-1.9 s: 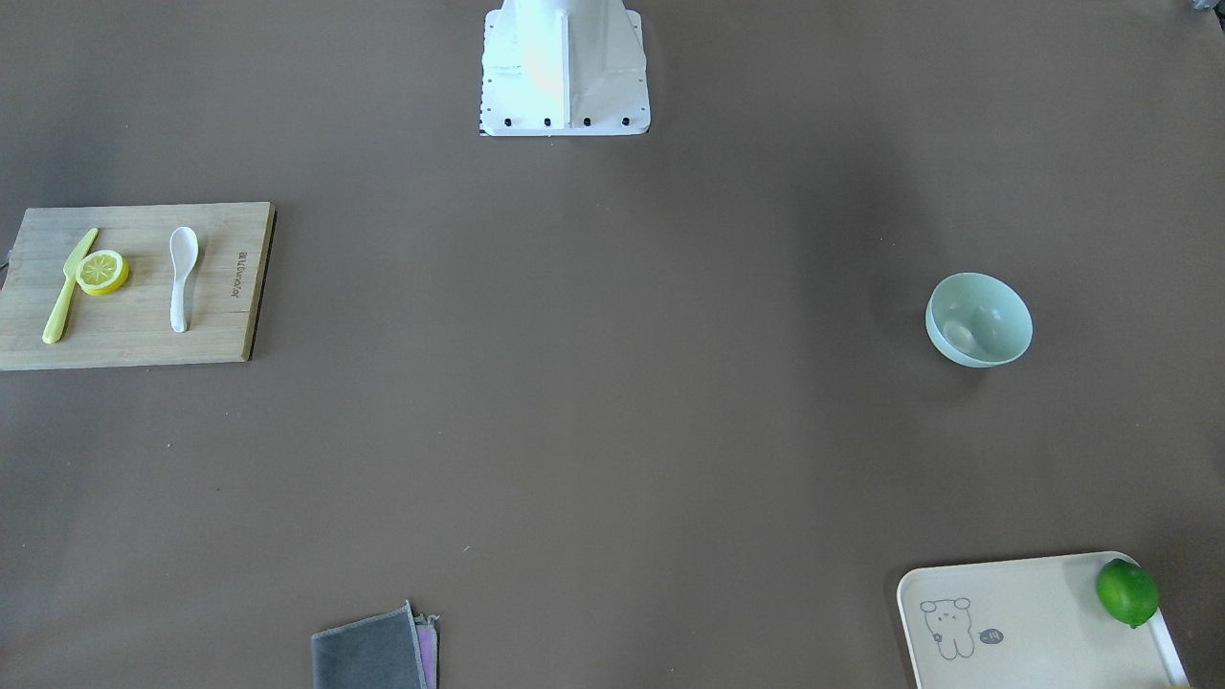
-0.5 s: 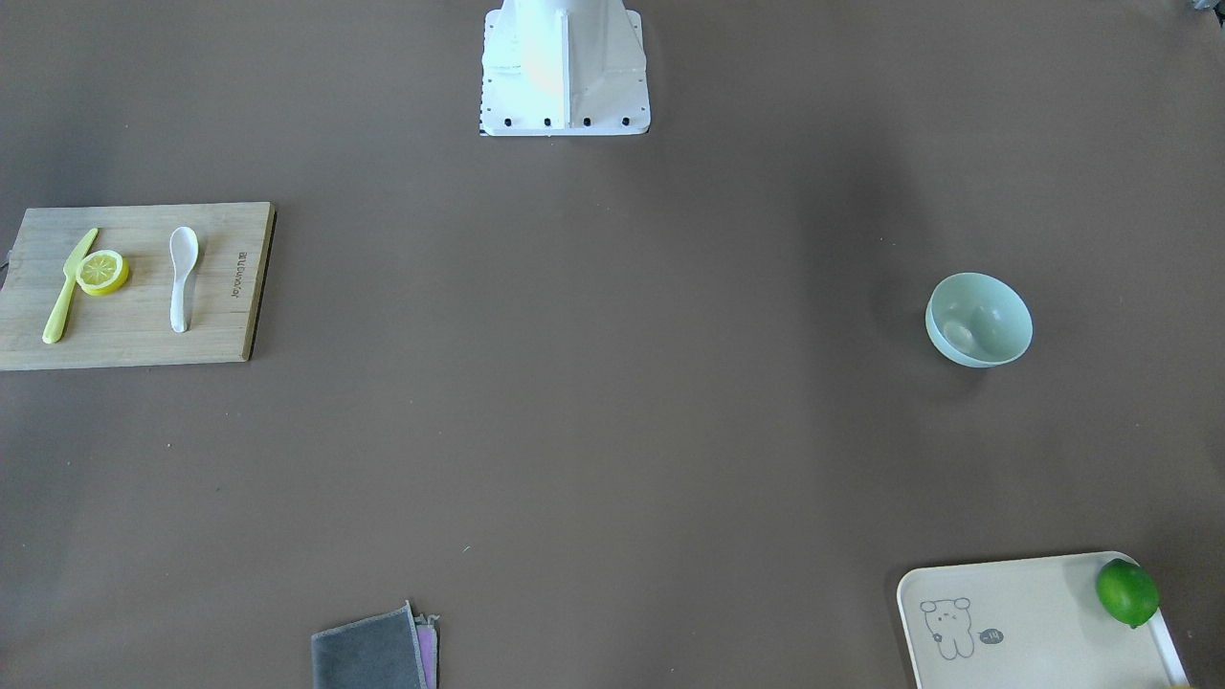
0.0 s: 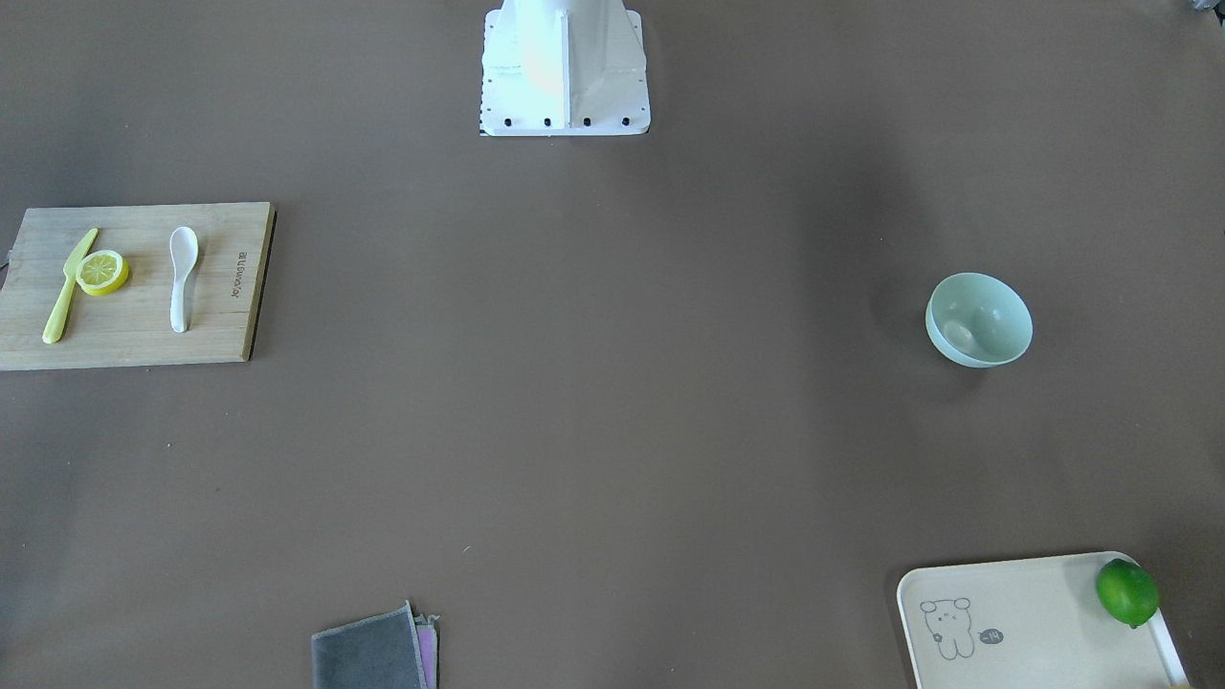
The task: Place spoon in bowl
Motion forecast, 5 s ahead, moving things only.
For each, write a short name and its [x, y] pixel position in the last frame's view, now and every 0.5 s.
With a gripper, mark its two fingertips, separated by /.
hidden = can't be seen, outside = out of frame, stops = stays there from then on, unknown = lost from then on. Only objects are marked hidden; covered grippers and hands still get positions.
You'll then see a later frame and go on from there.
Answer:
pale green bowl: [978, 320] [978, 320] [978, 320] [978, 320] [978, 320] [978, 320] [961, 319] [903, 317] [844, 315] [726, 297] [629, 277]
robot's left gripper: outside outside outside/[1179, 256] [1149, 288]/[1082, 281] [1084, 310]/[1025, 300] [1052, 335]/[998, 324] [1031, 339]/[1001, 332] [1008, 332]/[1005, 332] [911, 323]/[908, 323] [748, 302]/[745, 302] [670, 278]/[667, 278]
robot's right gripper: outside outside [3, 259]/outside [28, 258]/outside [40, 257]/outside [43, 257]/outside [49, 257]/outside [79, 260]/outside [152, 266]/[75, 280] [204, 281]/[132, 290] [211, 288]/[146, 295]

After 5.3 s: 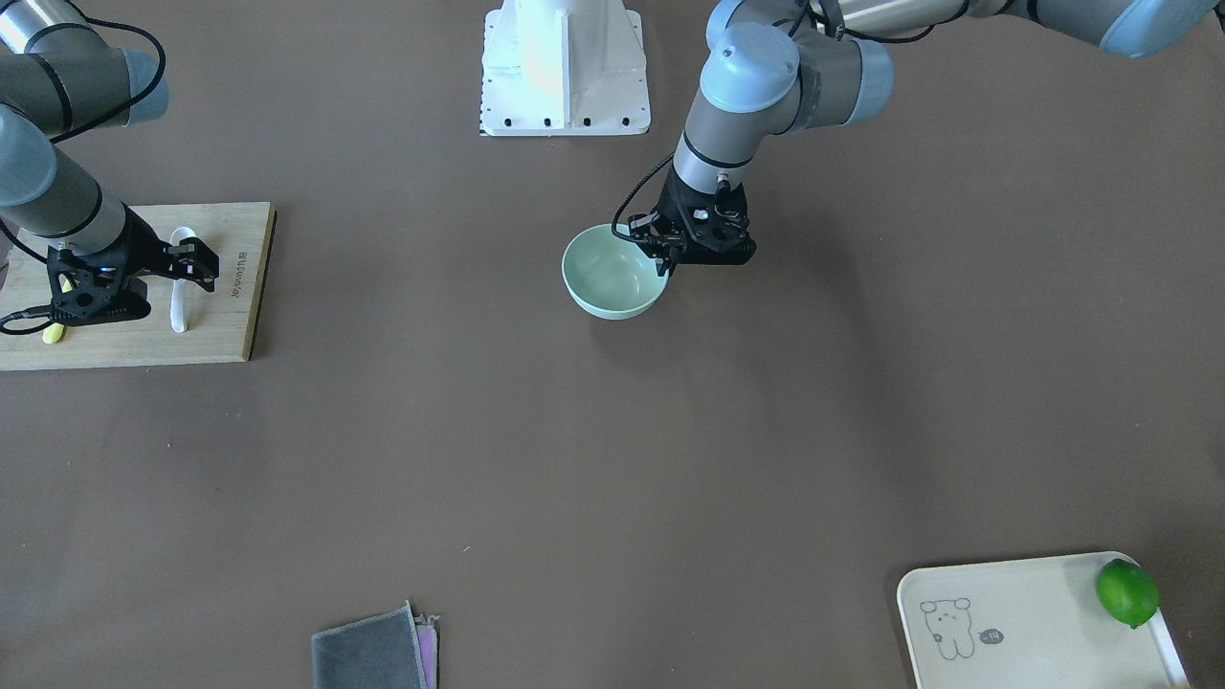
pale green bowl: [614, 272] [596, 263] [580, 255] stops
white spoon: [182, 276] [182, 276] [182, 276] [184, 277] [186, 279] [236, 273] [364, 255] [492, 237] [522, 248] [543, 261] [565, 275]
robot's left gripper: [653, 272]/[650, 272] [637, 264]/[634, 264] [630, 259]/[628, 259] [620, 255]/[618, 255] [619, 254]/[615, 254] [641, 246]/[596, 244] [740, 258]/[675, 251] [905, 297]/[837, 285] [938, 301]/[870, 288] stops
robot's right gripper: [214, 288]/[155, 294] [210, 291]/[159, 296] [204, 293]/[169, 297] [192, 295]/[180, 296] [197, 298]/[184, 299] [214, 307]/[201, 308] [337, 300]/[325, 301] [506, 255]/[493, 255] [547, 257]/[534, 257] [559, 278]/[547, 278] [575, 283]/[560, 283]

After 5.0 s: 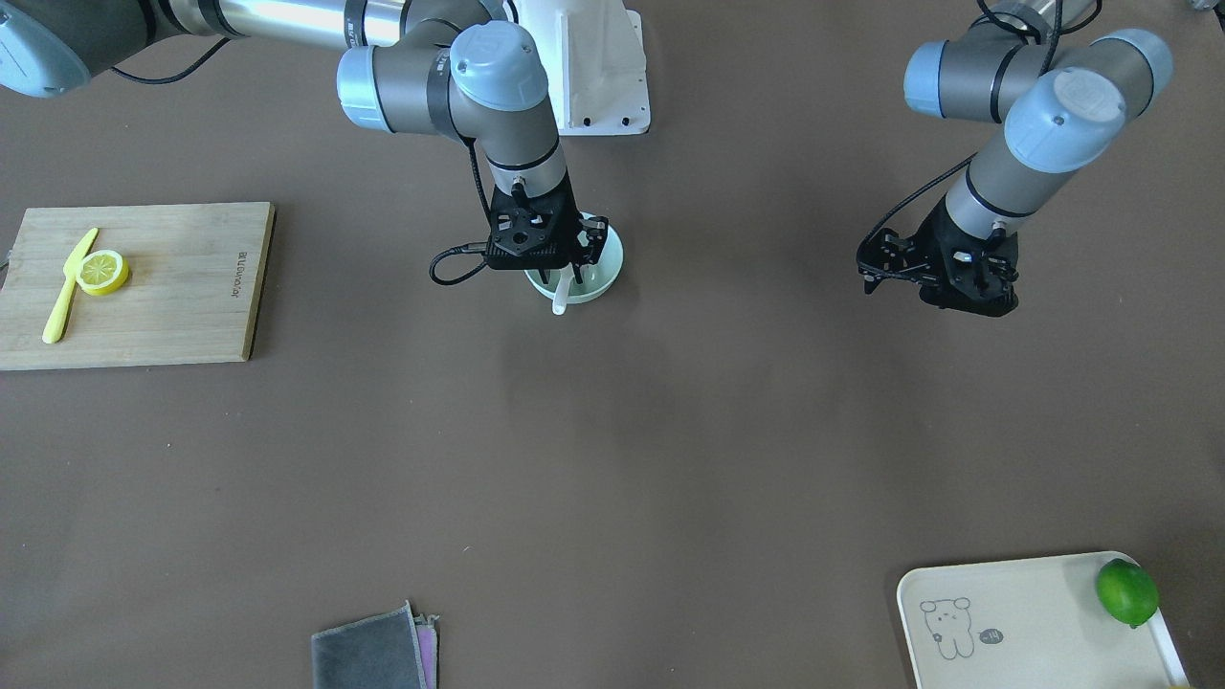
robot's left gripper: [939, 303]/[871, 290] [950, 305]/[881, 293] [1036, 305]/[964, 292] [1159, 279]/[1084, 265] [1223, 268]/[1149, 255] outside/[1190, 239] outside/[1200, 234] outside/[1205, 230] outside/[1206, 226] outside/[1219, 224] outside/[1221, 223]
robot's right gripper: [577, 283]/[556, 283] [534, 285]/[465, 287] [313, 330]/[235, 341] [60, 367]/outside outside outside outside outside stops

